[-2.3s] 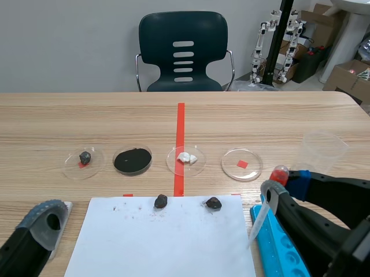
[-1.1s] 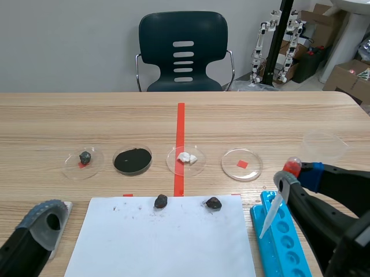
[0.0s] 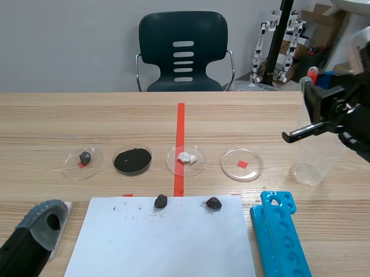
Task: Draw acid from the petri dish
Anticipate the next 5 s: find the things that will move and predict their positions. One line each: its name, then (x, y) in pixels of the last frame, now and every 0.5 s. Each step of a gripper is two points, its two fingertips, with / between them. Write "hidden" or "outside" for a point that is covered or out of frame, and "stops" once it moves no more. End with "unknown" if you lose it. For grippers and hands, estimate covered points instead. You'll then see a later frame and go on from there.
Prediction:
clear plastic dropper with red-taped bulb: (306, 95) (286, 105) (266, 115) (250, 124) (250, 127) (250, 131) (249, 133) stops
robot's right gripper: (304, 83)/(312, 80) (272, 95)/(278, 93) (260, 101)/(266, 99) (248, 107)/(254, 105) (248, 113)/(253, 111) (250, 114)/(255, 112) (249, 119)/(254, 117) (250, 118)/(253, 116) stops

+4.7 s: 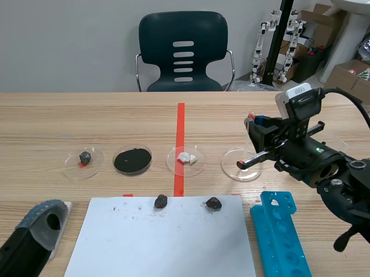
clear plastic dropper with red-taped bulb: (248, 135) (248, 135) (247, 136) (247, 136) (249, 135) (250, 134) (251, 132) (255, 120) (264, 126) (273, 149) (278, 167)
robot's right gripper: (250, 119)/(251, 119) (250, 119)/(252, 118) (249, 120)/(253, 118) (249, 120)/(253, 118) (249, 120)/(253, 118) (249, 120)/(253, 118) (250, 117)/(255, 115) (252, 106)/(257, 104) (264, 96)/(271, 94) (283, 137)/(291, 135) (284, 149)/(292, 146)

